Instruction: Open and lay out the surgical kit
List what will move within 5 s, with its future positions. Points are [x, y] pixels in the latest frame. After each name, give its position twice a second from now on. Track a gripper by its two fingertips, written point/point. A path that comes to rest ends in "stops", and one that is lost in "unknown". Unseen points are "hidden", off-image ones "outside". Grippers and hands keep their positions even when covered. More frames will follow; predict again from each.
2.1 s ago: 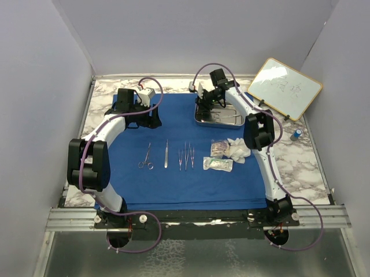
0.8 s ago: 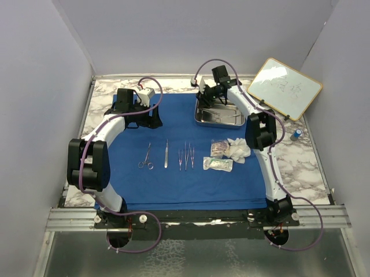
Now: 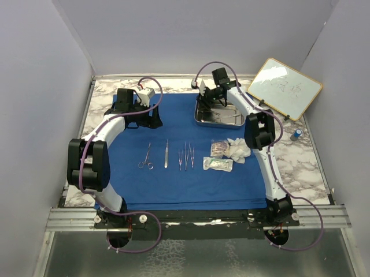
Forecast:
robot's right gripper: [198, 110]/[200, 105] [200, 110]/[200, 108] [200, 109]/[200, 108] [201, 107]/[201, 106] [201, 106]/[201, 105] [209, 107]/[210, 103] [217, 110]/[219, 105] [218, 112]/[219, 108] [219, 111]/[220, 109] stops

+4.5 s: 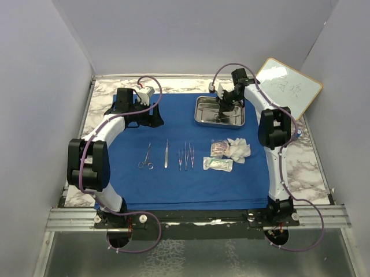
steel scalpel handle: [211, 110] [213, 110] [215, 110] [217, 110] [217, 110] [219, 109] [221, 109] [225, 108] stops
robot's right gripper: [220, 112]/[220, 111] [220, 112]/[220, 111] [223, 112]/[223, 111] [224, 109]/[224, 108] [224, 110]/[225, 110] [228, 110]/[228, 110] [232, 112]/[232, 111] [236, 113]/[236, 112] [237, 113]/[237, 112] [236, 113]/[237, 108] [236, 113]/[237, 109]

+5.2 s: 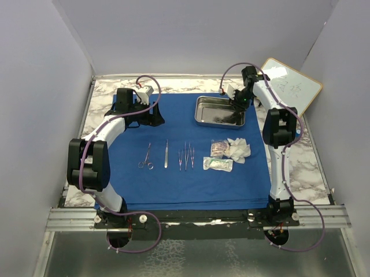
steel scalpel handle: [227, 110] [227, 110] [226, 111] [226, 111] [214, 115] [203, 119] [181, 136] [174, 142] [172, 144] [172, 145] [169, 147]
robot's left gripper: [153, 118]/[164, 121] [153, 118]/[164, 121] [153, 118]/[164, 121] [153, 118]/[164, 120] [154, 118]/[165, 120] [159, 112]/[168, 116] [168, 120]/[172, 126] [176, 139]/[178, 142] [178, 143]/[179, 145] [179, 145]/[179, 145] [179, 149]/[179, 149]
robot's right gripper: [237, 113]/[237, 109] [237, 113]/[238, 110] [238, 112]/[238, 111] [235, 111]/[235, 110] [234, 107]/[234, 106] [217, 116]/[217, 115] [193, 134]/[192, 133] [187, 136]/[186, 135] [187, 139]/[187, 138] [187, 140]/[187, 138] [189, 142]/[187, 137]

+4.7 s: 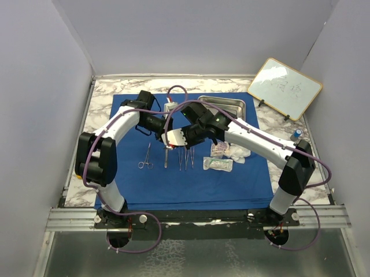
steel scalpel handle: [172, 145] [167, 150] [161, 155] [160, 156] [162, 153] stops
robot's left gripper: [179, 145]/[179, 145] [175, 150]/[175, 151] [163, 149]/[163, 149] [162, 154]/[162, 154] stops
robot's right gripper: [187, 140]/[187, 138] [192, 142]/[190, 133] [209, 143]/[210, 135] [219, 139]/[223, 131] [218, 139]/[222, 132] [218, 140]/[222, 132] stops

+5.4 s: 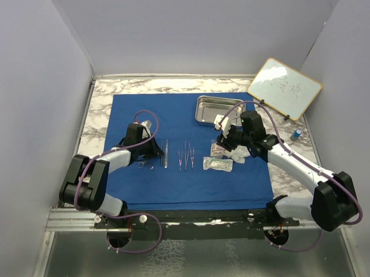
robot's left gripper: [163, 153]/[163, 153] [162, 153]/[163, 153] [161, 154]/[163, 153] [158, 144]/[161, 144] [136, 122]/[147, 123] [131, 109]/[150, 115] [141, 114]/[157, 119] [144, 114]/[159, 119] stops
robot's right gripper: [217, 143]/[220, 135] [217, 143]/[220, 135] [217, 143]/[220, 135] [218, 140]/[221, 132] [224, 117]/[233, 108] [219, 117]/[231, 103] [220, 116]/[229, 104] [218, 125]/[221, 116] [217, 125]/[218, 123] [217, 121]/[218, 120] [217, 125]/[217, 124]

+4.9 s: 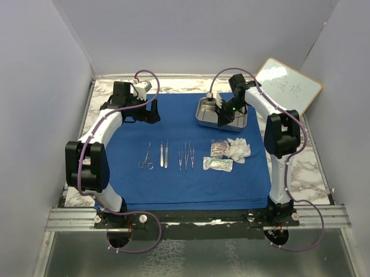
robot's right gripper: [217, 126]/[217, 125] [217, 123]/[217, 122] [217, 127]/[217, 126] [214, 131]/[215, 127] [211, 125]/[213, 115] [208, 109]/[212, 101] [207, 114]/[210, 107] [208, 116]/[210, 112] [210, 116]/[211, 115] stops

